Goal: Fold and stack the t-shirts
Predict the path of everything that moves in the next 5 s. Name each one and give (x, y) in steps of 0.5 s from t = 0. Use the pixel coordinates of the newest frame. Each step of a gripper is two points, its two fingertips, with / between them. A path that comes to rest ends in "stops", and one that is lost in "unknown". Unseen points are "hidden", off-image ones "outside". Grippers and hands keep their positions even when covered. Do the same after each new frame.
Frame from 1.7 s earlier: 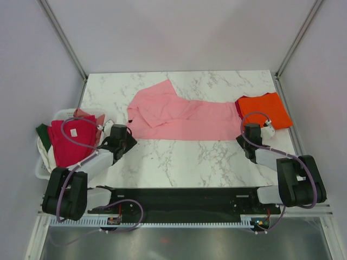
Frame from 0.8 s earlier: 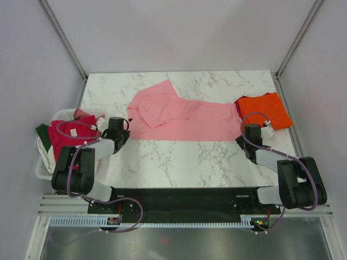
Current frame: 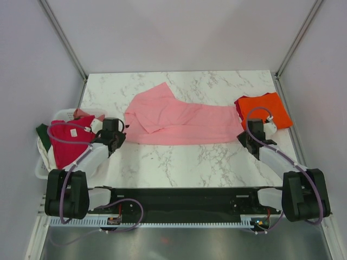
pink t-shirt: (178, 120) (177, 129) (178, 132) (178, 132) (177, 128) (179, 119) (173, 121) (170, 88) (171, 78) (172, 93) (173, 109)
robot's left gripper: (122, 137)/(122, 137) (115, 125)/(115, 125) (118, 153)/(118, 153) (116, 152)/(116, 152) (115, 149)/(115, 149) (102, 110)/(102, 110) (82, 85)/(82, 85) (104, 53)/(104, 53) (105, 61)/(105, 61) (118, 108)/(118, 108) (117, 127)/(117, 127)
robot's right gripper: (240, 137)/(240, 137) (242, 124)/(242, 124) (244, 152)/(244, 152) (244, 151)/(244, 151) (245, 150)/(245, 150) (254, 109)/(254, 109) (273, 77)/(273, 77) (244, 58)/(244, 58) (234, 59)/(234, 59) (224, 108)/(224, 108) (233, 126)/(233, 126)

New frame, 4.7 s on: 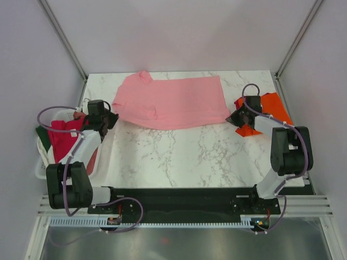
pink t-shirt: (171, 102) (175, 114) (178, 122) (178, 125) stops
robot's left gripper: (117, 116)/(117, 116) (116, 133)/(116, 133) (117, 148)/(117, 148) (112, 151)/(120, 141) (112, 122)/(125, 110) (127, 94)/(139, 85) (131, 93)/(142, 85) (132, 95)/(142, 87) (134, 94)/(142, 88) (136, 94)/(142, 90) (136, 93)/(136, 93)
robot's right gripper: (227, 119)/(227, 119) (235, 133)/(235, 133) (241, 142)/(241, 142) (243, 143)/(247, 147) (238, 107)/(242, 109) (228, 92)/(234, 95) (227, 96)/(233, 98) (231, 97)/(231, 97) stops

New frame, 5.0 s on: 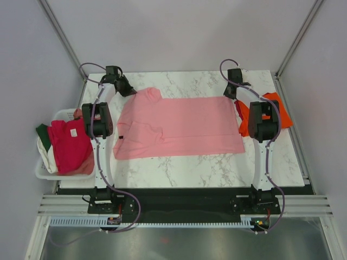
pink t-shirt: (178, 126) (178, 126) (178, 126) (179, 127) (179, 134) (179, 136) stops
robot's left gripper: (136, 93)/(136, 93) (136, 97)/(136, 97) (132, 89)/(132, 89) (133, 99)/(133, 99) (124, 107)/(124, 107) (123, 123)/(123, 123) (120, 137)/(126, 134) (120, 125)/(129, 118) (128, 124)/(136, 118) (127, 126)/(135, 120) (126, 127)/(135, 121)
robot's right gripper: (229, 96)/(229, 96) (229, 98)/(229, 98) (231, 95)/(231, 95) (233, 100)/(233, 100) (237, 107)/(237, 107) (238, 118)/(238, 118) (238, 124)/(245, 128) (199, 112)/(205, 114) (158, 113)/(163, 114) (154, 123)/(157, 124) (156, 130)/(156, 130)

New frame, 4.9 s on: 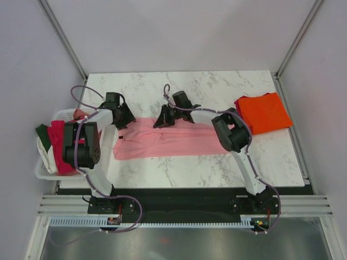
robot's left gripper: (126, 127)/(135, 121) (126, 127)/(135, 121) (123, 126)/(133, 119) (124, 121)/(134, 115) (127, 120)/(136, 114) (126, 123)/(135, 117) (125, 122)/(134, 116) (125, 123)/(133, 117) (124, 123)/(133, 117) (123, 122)/(132, 116) (118, 123)/(127, 116)
robot's right gripper: (155, 127)/(155, 127) (162, 141)/(166, 142) (159, 124)/(166, 125) (151, 121)/(157, 125) (146, 126)/(152, 129) (149, 120)/(157, 123) (144, 131)/(150, 132) (149, 133)/(149, 133) (157, 145)/(162, 145) (146, 131)/(152, 130) (150, 146)/(156, 147)

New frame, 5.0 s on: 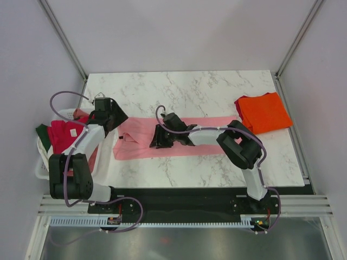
robot's left gripper: (118, 123)/(126, 116) (117, 125)/(125, 118) (116, 129)/(125, 122) (117, 136)/(126, 130) (120, 136)/(127, 128) (118, 135)/(124, 127) (119, 133)/(124, 127) (119, 132)/(124, 127) (119, 131)/(124, 126) (121, 130)/(126, 126) (122, 133)/(127, 128)
robot's right gripper: (151, 147)/(156, 147) (150, 144)/(155, 146) (148, 143)/(152, 144) (159, 130)/(165, 128) (155, 136)/(160, 133) (147, 146)/(150, 143) (148, 147)/(151, 144) (148, 148)/(152, 144) (150, 146)/(150, 146) (153, 145)/(153, 145) (157, 140)/(157, 140)

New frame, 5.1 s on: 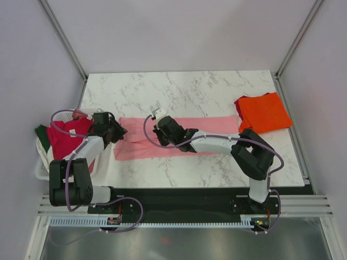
robot's left gripper: (122, 135)/(126, 131) (126, 144)/(131, 140) (125, 146)/(130, 142) (125, 150)/(131, 146) (127, 150)/(132, 147) (131, 145)/(134, 143) (137, 144)/(140, 142) (131, 146)/(136, 141) (126, 148)/(132, 141) stops
robot's right gripper: (158, 138)/(158, 138) (161, 144)/(161, 144) (166, 139)/(173, 136) (150, 130)/(150, 130) (141, 134)/(141, 134) (139, 135)/(139, 135) (140, 139)/(140, 139) (141, 139)/(141, 139) (141, 136)/(145, 137) (176, 112)/(184, 112) (174, 112)/(182, 111)

